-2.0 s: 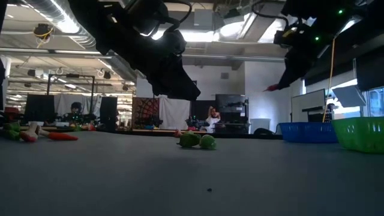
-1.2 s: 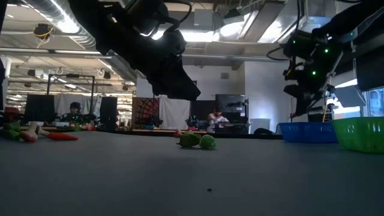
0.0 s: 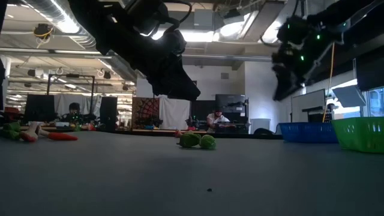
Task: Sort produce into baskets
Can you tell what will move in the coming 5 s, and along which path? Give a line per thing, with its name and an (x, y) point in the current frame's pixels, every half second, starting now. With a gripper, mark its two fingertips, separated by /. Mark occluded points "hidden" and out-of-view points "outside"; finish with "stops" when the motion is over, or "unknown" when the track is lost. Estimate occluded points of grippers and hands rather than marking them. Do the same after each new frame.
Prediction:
round green sprout: (208, 142) (208, 142) (208, 142) (208, 142) (207, 142) (206, 140) (215, 133) (254, 114) (313, 96) hidden hidden
robot's right gripper: (272, 98)/(276, 98) (247, 74)/(247, 78) (232, 85)/(231, 89) (211, 109)/(210, 112) (208, 141)/(207, 141) (207, 146)/(207, 146) (215, 141)/(215, 141) (256, 116)/(256, 116) (318, 94)/(318, 95) (382, 106)/(381, 107) outside

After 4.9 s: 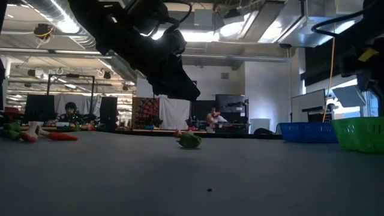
green pepper: (190, 140) (190, 140) (190, 140) (190, 140) (196, 132) (212, 112) (228, 92) (232, 82) (235, 73) (265, 58) hidden
robot's left gripper: (196, 100)/(199, 95) (196, 99)/(199, 95) (192, 103)/(193, 99) (183, 123)/(182, 122) (189, 146)/(188, 147) (201, 134)/(201, 134) (229, 97)/(230, 96) (235, 87)/(236, 85) (235, 85)/(237, 80) (230, 80)/(232, 75) (223, 88)/(224, 84)
robot's right gripper: outside (376, 113)/(371, 114) (299, 57)/(295, 63) (273, 91)/(271, 90) (263, 114)/(261, 111) (254, 105)/(253, 104) (238, 89)/(239, 90) (234, 84)/(234, 85) (238, 80)/(238, 80) (271, 62)/(269, 63) (371, 60)/(367, 63)

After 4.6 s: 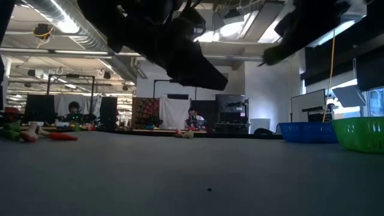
long red chili pepper: (61, 136) (61, 136) (61, 136) (61, 136) (61, 136) (61, 136) (61, 136) (61, 136) (60, 136) (57, 136) (52, 137)
robot's left gripper: (225, 86)/(226, 82) (223, 88)/(224, 84) (223, 89)/(224, 85) (223, 89)/(223, 85) (222, 83)/(222, 78) (163, 82)/(160, 76) (84, 102)/(80, 102) (70, 126)/(68, 128) (72, 135)/(71, 136) (69, 133)/(70, 135) (52, 142)/(53, 143)
robot's right gripper: (280, 58)/(279, 59) outside outside outside outside (327, 37)/(320, 47) (294, 62)/(292, 64) (290, 64)/(289, 65) (287, 61)/(286, 63) stops

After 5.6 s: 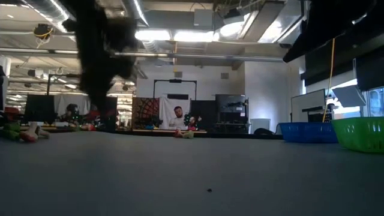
long red chili pepper: (100, 113) (148, 63) (197, 13) (199, 8) (197, 10) (221, 7) (256, 49) (286, 88) (295, 109) (301, 117) hidden
robot's left gripper: (106, 115)/(107, 115) (185, 46)/(186, 44) (204, 7)/(204, 4) (206, 0)/outside (205, 2)/outside (187, 42)/(187, 31) (179, 59)/(180, 52) stops
robot's right gripper: (285, 59)/(284, 61) (255, 48)/(257, 54) (201, 20)/(205, 31) (195, 1)/(197, 9) (196, 7)/(196, 8) (221, 19)/(221, 20) (267, 65)/(268, 65) (289, 96)/(290, 96) (295, 113)/(296, 113) (299, 121)/(304, 120) (260, 94)/(265, 97)

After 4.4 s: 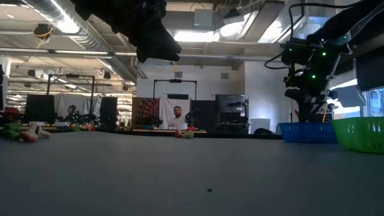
pale green vegetable: (188, 134) (188, 134) (188, 134) (188, 134) (188, 134) (188, 134) (188, 134) (188, 134) (193, 121) (210, 76) (234, 16)
robot's left gripper: (179, 59)/(181, 52) (180, 59)/(181, 52) (179, 63)/(181, 58) (176, 90)/(180, 85) (181, 111)/(190, 110) (189, 121)/(198, 121) (185, 132)/(193, 132) (185, 137)/(191, 136) (191, 129)/(193, 129) (213, 77)/(214, 75) (237, 21)/(236, 17)
robot's right gripper: (300, 121)/(304, 121) (272, 102)/(277, 104) (233, 78)/(237, 83) (226, 98)/(229, 102) (226, 100)/(230, 104) (226, 101)/(230, 104) (226, 101)/(230, 104) (227, 101)/(230, 104) (227, 100)/(231, 104) (235, 64)/(236, 71) (238, 40)/(237, 49)

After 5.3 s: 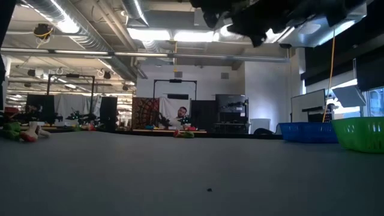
pale green vegetable: (238, 7) (234, 6) (232, 8) (227, 11) (233, 12) (276, 28) (302, 66) (344, 101) hidden hidden hidden
robot's left gripper: (246, 2)/outside outside outside outside (213, 18)/(209, 3) (211, 40)/(211, 29) (205, 59)/(206, 48) (196, 76)/(197, 67) (200, 72)/(200, 63) (204, 70)/(204, 60) (164, 93)/(164, 84)
robot's right gripper: (232, 17)/(227, 26) (231, 0)/(224, 10) outside outside (244, 14)/(244, 14) (274, 39)/(274, 39) (304, 77)/(304, 78) (357, 102)/(357, 103) outside (367, 106)/(369, 111) (257, 53)/(260, 60)

